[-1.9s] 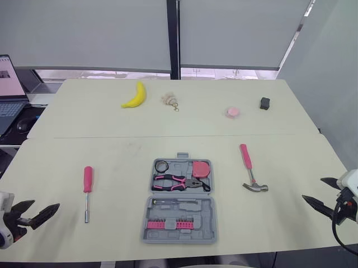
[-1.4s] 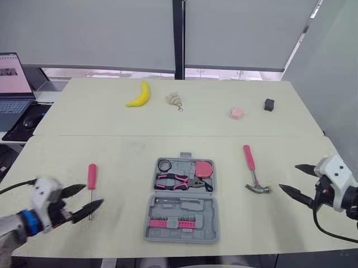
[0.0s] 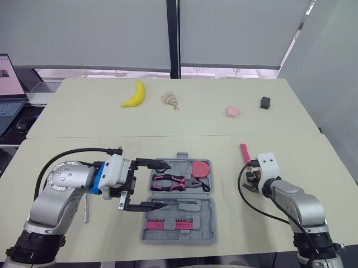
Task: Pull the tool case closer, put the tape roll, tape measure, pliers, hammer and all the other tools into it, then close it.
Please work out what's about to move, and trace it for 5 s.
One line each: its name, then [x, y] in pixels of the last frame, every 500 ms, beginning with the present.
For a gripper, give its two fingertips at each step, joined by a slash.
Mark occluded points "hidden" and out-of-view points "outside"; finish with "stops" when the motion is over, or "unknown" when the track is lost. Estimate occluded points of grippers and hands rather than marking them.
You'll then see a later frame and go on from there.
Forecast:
pink-handled hammer: [251, 169] [253, 168] [222, 184] [196, 210] [187, 211] [180, 211] [178, 213] stops
left gripper: [171, 167]/[169, 204] [167, 169]/[166, 205] [133, 194]/[129, 229] [121, 208]/[114, 246] [120, 209]/[113, 247] [120, 210]/[113, 247] [121, 211]/[113, 248] [121, 212]/[114, 249] [123, 212]/[116, 249] [123, 206]/[119, 241] [112, 184]/[119, 209]
right gripper: [257, 174]/[246, 176] [258, 171]/[253, 174] [230, 183]/[229, 187] [204, 208]/[203, 212] [193, 209]/[193, 213] [185, 209]/[185, 213] [185, 211]/[184, 215] [179, 208]/[179, 211] [177, 210]/[177, 213] [184, 206]/[184, 209] [210, 178]/[211, 180]

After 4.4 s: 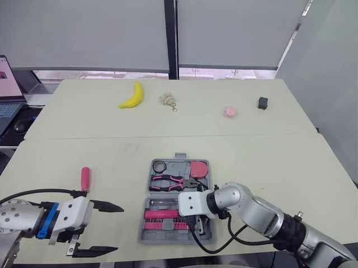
pink-handled screwdriver: [86, 192] [86, 192] [84, 193] [84, 193] [83, 193] [84, 193] [85, 192] [85, 192] [85, 192] [102, 200] [119, 199]
left gripper: [125, 210]/[119, 248] [114, 188]/[119, 216] [47, 187]/[69, 193] [13, 202]/[40, 195] [12, 204]/[39, 196] [20, 204]/[47, 199] [38, 201]/[66, 197] [60, 191]/[86, 186] [81, 185]/[95, 181] [101, 191]/[109, 189] [117, 190]/[125, 189]
right gripper: [179, 212]/[179, 214] [205, 184]/[206, 186] [272, 177]/[272, 179] [297, 178]/[294, 181] [296, 175]/[288, 189] [263, 160]/[257, 187] [227, 152]/[228, 182] [223, 154]/[224, 184] [222, 155]/[224, 186] [223, 158]/[225, 189] [224, 159]/[226, 190]

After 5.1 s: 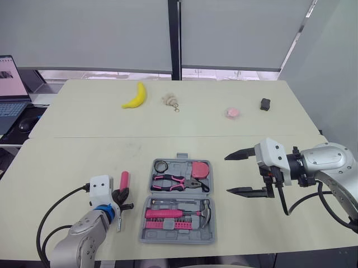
pink-handled screwdriver: [123, 199] [119, 201] [121, 200] [121, 200] [120, 200] [121, 197] [124, 191] [119, 195] [119, 193] [119, 190] [117, 187]
left gripper: [120, 190]/[128, 188] [108, 195]/[134, 192] [107, 189]/[131, 177] [109, 190]/[130, 179] [115, 197]/[129, 196] [119, 195]/[125, 196] [122, 189]/[129, 189] [118, 194]/[125, 193] [120, 189]/[126, 191] [122, 184]/[127, 187] [115, 180]/[125, 182]
right gripper: [224, 159]/[227, 190] [224, 159]/[226, 190] [218, 163]/[216, 195] [214, 166]/[209, 199] [212, 167]/[207, 199] [212, 166]/[207, 199] [210, 166]/[205, 198] [207, 166]/[202, 197] [203, 167]/[199, 198] [199, 166]/[196, 197] [197, 165]/[194, 196]

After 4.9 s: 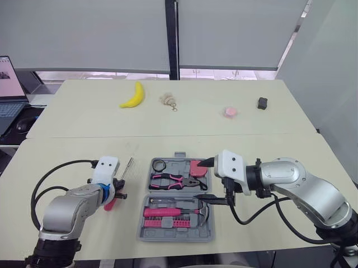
pink-handled screwdriver: [117, 186] [115, 189] [115, 189] [114, 190] [114, 189] [113, 188] [123, 195] [147, 216] [161, 227] [173, 235] [172, 235]
left gripper: [118, 180]/[125, 181] [102, 181]/[128, 186] [109, 181]/[130, 187] [112, 180]/[132, 188] [108, 182]/[127, 188] [112, 182]/[123, 187] [125, 190]/[130, 196] [152, 212]/[152, 222] [162, 223]/[163, 232] [171, 231]/[172, 241] [169, 229]/[170, 241]
right gripper: [197, 165]/[194, 196] [197, 166]/[194, 197] [194, 164]/[189, 195] [191, 162]/[185, 193] [189, 161]/[183, 192] [190, 164]/[185, 194] [203, 170]/[198, 202] [232, 183]/[228, 216] [235, 193]/[232, 229] [237, 202]/[235, 238] [236, 200]/[234, 236]

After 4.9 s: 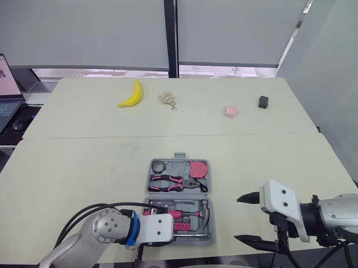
pink-handled screwdriver: [172, 235] [172, 235] [172, 235] [172, 236] [172, 236] [172, 235] [172, 235] [172, 234] [173, 234] [174, 234] [176, 242]
left gripper: [170, 231]/[171, 241] [167, 224]/[166, 240] [163, 217]/[161, 238] [163, 215]/[160, 236] [168, 221]/[167, 232] [169, 223]/[170, 227] [160, 211]/[160, 214] [150, 199]/[150, 201] [149, 194]/[148, 196] [152, 194]/[151, 195] [153, 200]/[152, 202]
right gripper: [237, 200]/[234, 236] [236, 199]/[233, 234] [234, 197]/[232, 232] [233, 195]/[230, 231] [232, 194]/[229, 229] [230, 193]/[226, 226] [223, 194]/[221, 214] [217, 195]/[216, 202] [211, 195]/[211, 197] [206, 193]/[206, 195] [208, 198]/[207, 200]

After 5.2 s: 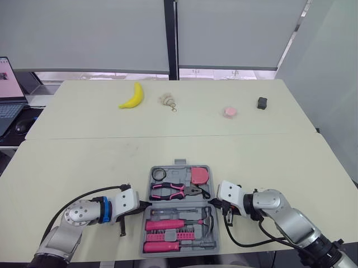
pink-handled screwdriver: [177, 246] [176, 248] [176, 249] [176, 250] [176, 250] [176, 250] [176, 250] [176, 250] [175, 250] [173, 251] [172, 252]
left gripper: [152, 203]/[152, 205] [151, 205]/[150, 207] [139, 204]/[139, 206] [166, 231]/[165, 235] [174, 231]/[173, 234] [171, 236]/[170, 239] [173, 239]/[172, 241] [174, 239]/[173, 242] [175, 240]/[174, 243] [172, 242]/[171, 245] [171, 242]/[169, 245]
right gripper: [208, 201]/[208, 203] [207, 203]/[207, 204] [226, 196]/[225, 198] [232, 197]/[231, 199] [231, 196]/[230, 198] [232, 197]/[232, 199] [228, 191]/[228, 193] [210, 174]/[211, 176] [198, 172]/[198, 174] [189, 171]/[190, 174] [184, 166]/[185, 169]

